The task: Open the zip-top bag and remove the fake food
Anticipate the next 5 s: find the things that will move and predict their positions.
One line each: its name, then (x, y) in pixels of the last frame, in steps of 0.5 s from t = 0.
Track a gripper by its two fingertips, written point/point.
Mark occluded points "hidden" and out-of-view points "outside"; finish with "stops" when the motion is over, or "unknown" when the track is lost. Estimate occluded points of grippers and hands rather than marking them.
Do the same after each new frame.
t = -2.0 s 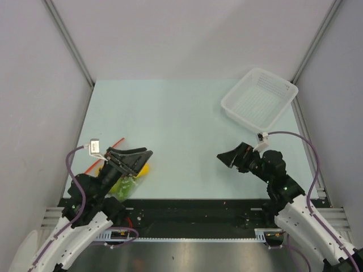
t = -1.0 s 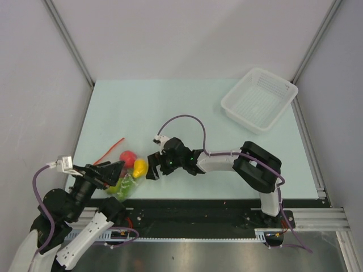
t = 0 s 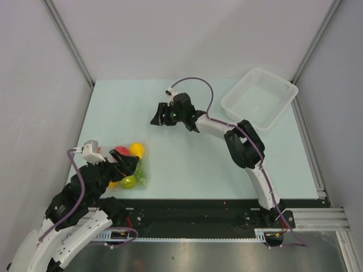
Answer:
clear zip-top bag with orange zipper: (122, 167) (121, 167) (120, 167) (124, 152) (125, 150) (125, 150) (125, 149) (124, 147) (126, 141) stops
orange toy mango: (116, 177) (115, 176) (114, 175) (123, 158) (124, 156) (124, 156) (124, 156) (128, 153) (132, 146) stops
green toy pear: (128, 181) (128, 181) (128, 179) (135, 147) (136, 144) (135, 144) (136, 144) (137, 140) (140, 133) (142, 136) (143, 136)
red toy apple: (121, 154) (120, 154) (120, 154) (109, 145) (109, 144) (109, 144) (110, 143) (110, 144) (113, 143) stops
yellow toy fruit: (137, 150) (137, 150) (137, 150) (118, 132) (116, 130) (116, 130) (116, 130) (115, 130) (116, 129) (119, 130) (119, 131)
green toy grapes: (140, 172) (139, 172) (138, 169) (133, 139) (132, 135) (132, 135) (132, 135) (132, 134) (130, 132) (132, 134) (133, 134)
dark purple toy fruit: hidden (128, 164) (128, 163) (122, 147) (121, 145) (120, 146) (120, 146) (122, 146) hidden hidden hidden
robot's left gripper: (121, 162)/(137, 156) (118, 161)/(131, 154) (105, 159)/(117, 152) (120, 164)/(136, 156) (129, 164)/(146, 157) (132, 162)/(146, 158) (134, 162)/(148, 158) (135, 170)/(145, 161) (136, 161)/(142, 152) (144, 158)/(147, 152) (144, 157)/(146, 153)
robot's right gripper: (151, 124)/(159, 124) (151, 180)/(159, 176) (130, 190)/(138, 187) (150, 128)/(160, 129) (146, 170)/(157, 168) (138, 172)/(143, 174) (138, 168)/(138, 168) (144, 161)/(144, 161) (148, 149)/(148, 149) (144, 148)/(144, 148) (144, 150)/(144, 150)

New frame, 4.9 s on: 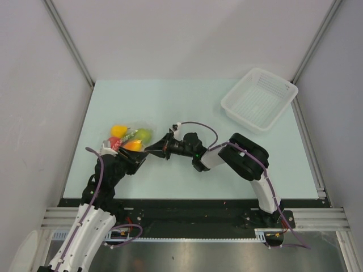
clear zip-top bag with orange zipper: (127, 143) (127, 143) (127, 144) (127, 147) (128, 147) (128, 147) (128, 148) (129, 149) (133, 150) (142, 150) (147, 149)
orange toy mango: (132, 146) (130, 147) (130, 148) (128, 153) (129, 152) (129, 153) (128, 153) (128, 155) (134, 156) (146, 154) (156, 153)
green toy pear: (143, 136) (143, 137) (143, 138) (143, 143) (145, 143) (145, 143) (145, 145) (146, 146) (149, 146) (157, 144) (161, 143)
red toy apple: (114, 143) (114, 143) (114, 144) (114, 146) (115, 146) (114, 147) (114, 147) (115, 148) (119, 151) (128, 154) (132, 151)
yellow toy fruit: (119, 131) (120, 131) (120, 132) (120, 132) (121, 133) (123, 134) (123, 135) (123, 136) (125, 138) (129, 141) (133, 141)
green toy grapes: (133, 134) (133, 135) (133, 137) (136, 138) (137, 138) (138, 140) (137, 141) (138, 143) (139, 143) (145, 143) (148, 144)
dark purple toy fruit: hidden hidden hidden (126, 148) (127, 147) hidden hidden hidden hidden hidden (145, 150)
robot's left gripper: (144, 157)/(147, 153) (144, 155)/(145, 153) (142, 155)/(142, 154) (137, 158)/(138, 158) (137, 159)/(137, 158) (139, 160)/(139, 160) (138, 161)/(138, 160) (138, 162)/(138, 162) (136, 165)/(136, 164) (132, 166)/(132, 165) (120, 162)/(120, 162)
robot's right gripper: (145, 150)/(145, 150) (144, 151)/(144, 151) (145, 152)/(145, 152) (152, 160)/(152, 160) (156, 158)/(157, 162) (142, 160)/(145, 167) (141, 161)/(142, 165) (138, 159)/(138, 159) (145, 163)/(145, 163) (163, 155)/(163, 155) (172, 156)/(172, 156)

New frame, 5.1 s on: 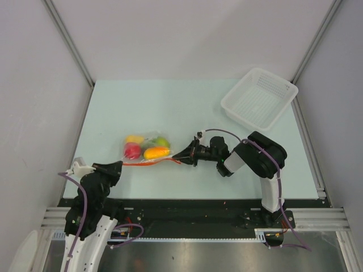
clear zip-top bag with orange zipper: (148, 149) (151, 150) (154, 152) (155, 153) (152, 155) (152, 158) (153, 156) (152, 157) (138, 161) (160, 166) (162, 166)
orange toy mango: (157, 152) (154, 150) (158, 152) (159, 153) (158, 157) (154, 166) (155, 166) (154, 166) (140, 174) (167, 167) (168, 170)
green toy pear: (161, 143) (158, 146) (162, 148) hidden (162, 155) (167, 163) (171, 166) (169, 167) (135, 181) (154, 179) (153, 180)
red toy apple: (132, 151) (130, 146) (134, 147) (134, 147) (135, 149) (140, 152) (143, 152) (142, 152) (128, 159) (157, 156) (159, 156)
yellow toy fruit: (134, 141) (128, 143) (130, 145) (130, 146) hidden (149, 153) (153, 155) (153, 154) hidden (146, 151) hidden
green toy grapes: (149, 144) hidden hidden hidden (151, 151) (158, 158) (162, 160) (160, 161) (119, 174) (144, 173) (145, 173)
dark purple toy fruit: (145, 150) (142, 149) (146, 150) (146, 151) (145, 153) (150, 159) (154, 160) (153, 160) (129, 167) hidden hidden
robot's left gripper: (119, 162)/(119, 162) (122, 149)/(123, 148) (127, 147)/(127, 146) (128, 147)/(128, 147) (128, 147)/(128, 146) (119, 150)/(131, 145) (135, 167)/(143, 160) (141, 161)/(141, 161) (131, 142)/(131, 142) (154, 154)/(154, 154) (158, 150)/(158, 150)
robot's right gripper: (173, 157)/(173, 157) (165, 152)/(172, 155) (174, 146)/(188, 138) (159, 158)/(170, 143) (160, 148)/(160, 148) (154, 144)/(154, 144) (155, 141)/(155, 141) (156, 143)/(156, 143) (155, 144)/(155, 144) (180, 161)/(183, 160) (173, 151)/(182, 147)

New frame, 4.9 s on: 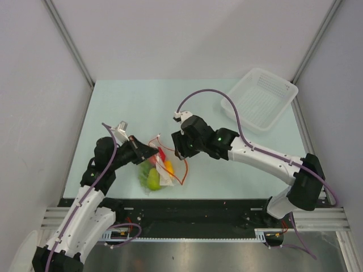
clear zip-top bag with orange zipper: (162, 165) (162, 167) (163, 169) (166, 171) (167, 171) (171, 172) stops
orange toy mango: (168, 169) (168, 172) (172, 174) (176, 173) (178, 171) (183, 171) (184, 171) (196, 148) (246, 116) (262, 109) (260, 114)
green toy pear: (153, 180) (153, 181) (155, 181) (158, 181) (159, 181) (164, 182) stops
red toy apple: (158, 155) (160, 158) (162, 159) (164, 158) (165, 156) (168, 156) (170, 160) stops
green toy grapes: (145, 173) (147, 172) (147, 175) (148, 177) (148, 178) (153, 180) stops
dark purple toy fruit: hidden hidden hidden hidden (163, 169) (166, 171) hidden (170, 171) stops
robot's left gripper: (158, 150)/(158, 150) (159, 150)/(159, 150) (159, 149)/(159, 149) (170, 156)/(170, 156) (171, 160)/(171, 160) (173, 160)/(173, 160) (173, 158)/(173, 158) (171, 158)/(171, 158) (170, 158)/(170, 158) stops
robot's right gripper: (176, 153)/(185, 149) (169, 154)/(171, 153) (167, 165)/(169, 165) (168, 172)/(177, 171) (168, 177)/(181, 176) (175, 175)/(186, 172) (174, 170)/(184, 164) (184, 156)/(194, 150) (248, 106)/(260, 110) (260, 103)/(270, 109) (258, 106)/(270, 113)

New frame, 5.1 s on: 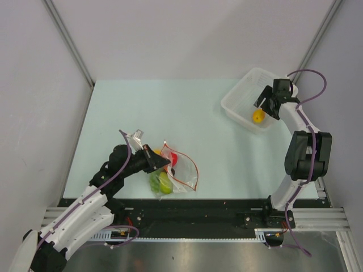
orange toy mango: (259, 115) (249, 107) stops
red toy apple: (170, 159) (170, 159) (169, 158) (169, 161) (169, 162) (169, 162) (169, 162) (170, 162) (166, 164) (162, 164) (161, 165)
yellow toy fruit: (158, 155) (158, 155) hidden hidden hidden hidden hidden hidden hidden (142, 167) (144, 167)
robot's right gripper: (257, 106)/(270, 114) (242, 106)/(255, 112) (200, 143)/(204, 142) (178, 159)/(178, 159) (175, 161)/(175, 161) (178, 164)/(178, 164) (171, 165)/(172, 165) (170, 158)/(178, 158) (163, 162)/(177, 162) (155, 163)/(167, 164) (158, 167)/(170, 166)

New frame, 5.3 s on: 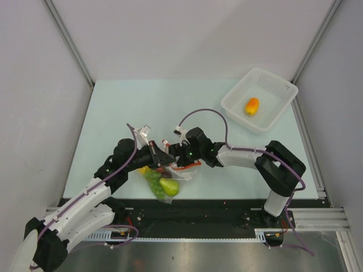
clear zip-top bag with orange zipper: (168, 173) (168, 175) (167, 178) (167, 179) (168, 176) (171, 168) stops
green toy pear: (170, 186) (168, 191) (167, 195) (165, 197) (166, 192) (176, 172) (197, 145) (221, 119) (260, 112) (260, 114) (260, 116)
robot's left gripper: (175, 159)/(175, 159) (175, 158)/(175, 158) (174, 158)/(174, 158) (173, 160)/(173, 160) (173, 158)/(173, 158) (173, 150)/(173, 150) stops
robot's right gripper: (164, 170)/(175, 166) (167, 182)/(171, 179) (164, 193)/(169, 188) (162, 196)/(167, 192) (162, 190)/(167, 186) (171, 171)/(177, 168) (182, 151)/(190, 147) (222, 113)/(232, 114) (260, 106)/(268, 112) (260, 107)/(269, 113) (256, 107)/(268, 114)

